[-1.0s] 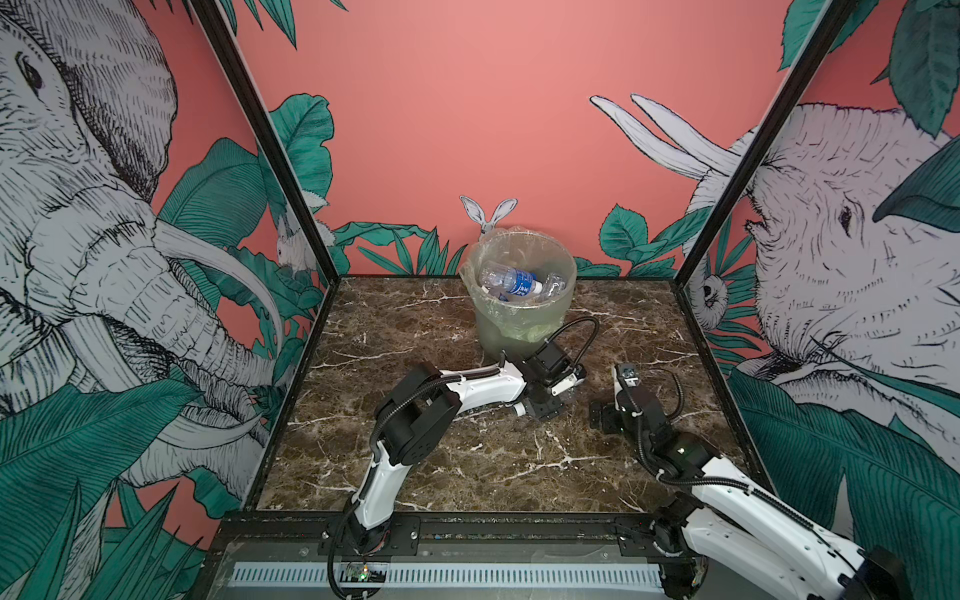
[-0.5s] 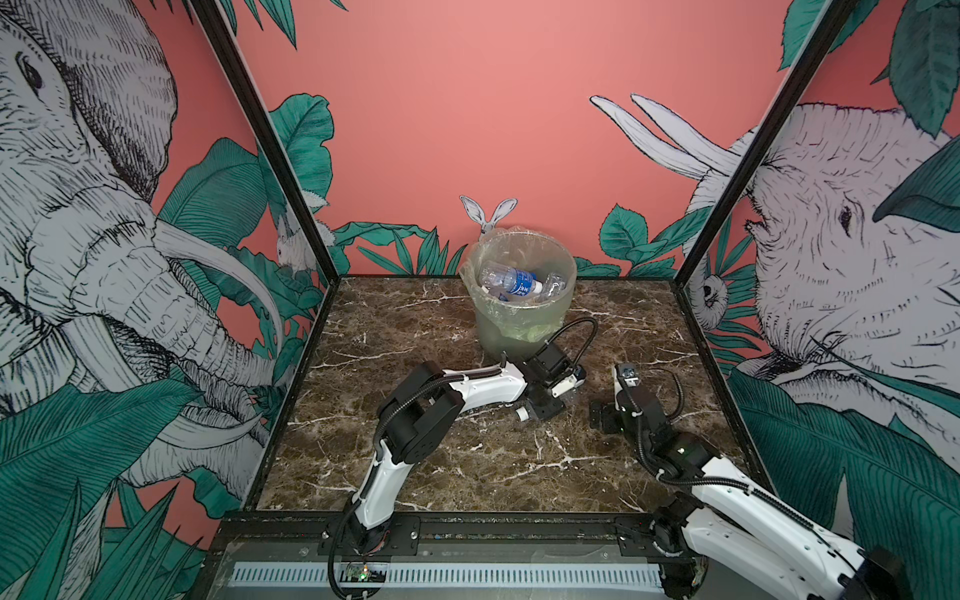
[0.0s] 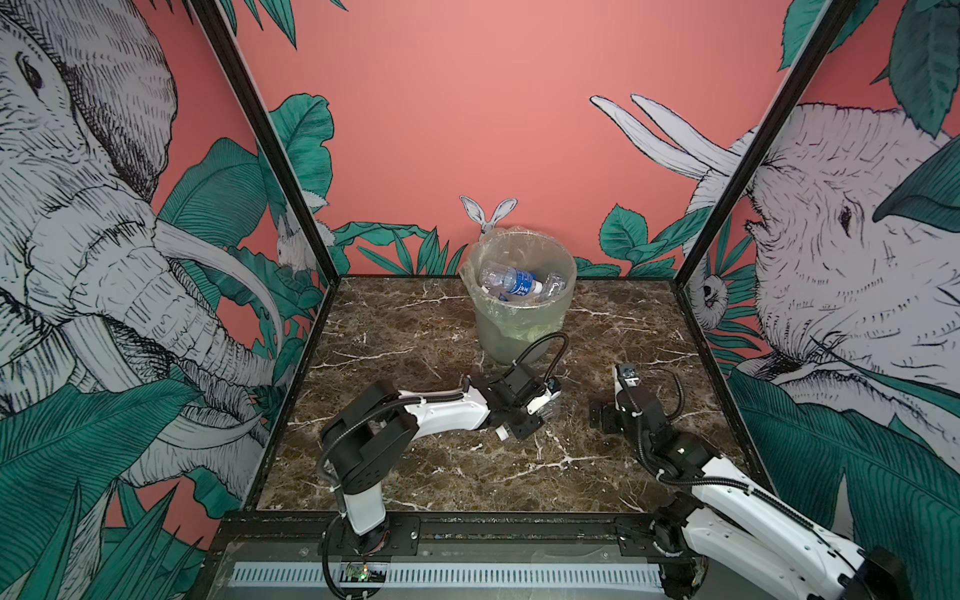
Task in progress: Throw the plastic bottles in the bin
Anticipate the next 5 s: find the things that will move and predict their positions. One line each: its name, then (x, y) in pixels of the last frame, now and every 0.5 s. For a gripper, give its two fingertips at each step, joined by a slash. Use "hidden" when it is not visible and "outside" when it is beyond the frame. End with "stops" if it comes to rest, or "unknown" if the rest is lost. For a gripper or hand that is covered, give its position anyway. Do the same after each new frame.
clear plastic bottle: (526, 414) (495, 418) (504, 338) (512, 257) (506, 263) (502, 275) stops
left gripper: (534, 430)/(521, 412) (502, 432)/(486, 415) (513, 358)/(495, 342) (524, 284)/(503, 269) (515, 259)/(494, 249) (481, 298)/(467, 284) (439, 355)/(435, 331) (413, 375)/(406, 352) (410, 386)/(407, 368) (415, 390)/(414, 373) (415, 380)/(414, 362)
right gripper: (591, 423)/(591, 403) (591, 423)/(591, 403) (592, 423)/(592, 403) (594, 423)/(594, 402) (594, 423)/(594, 402) (592, 419)/(593, 399) (590, 410)/(593, 390) (594, 384)/(595, 365) (604, 382)/(606, 365) (612, 380)/(613, 362) (622, 375)/(623, 359)

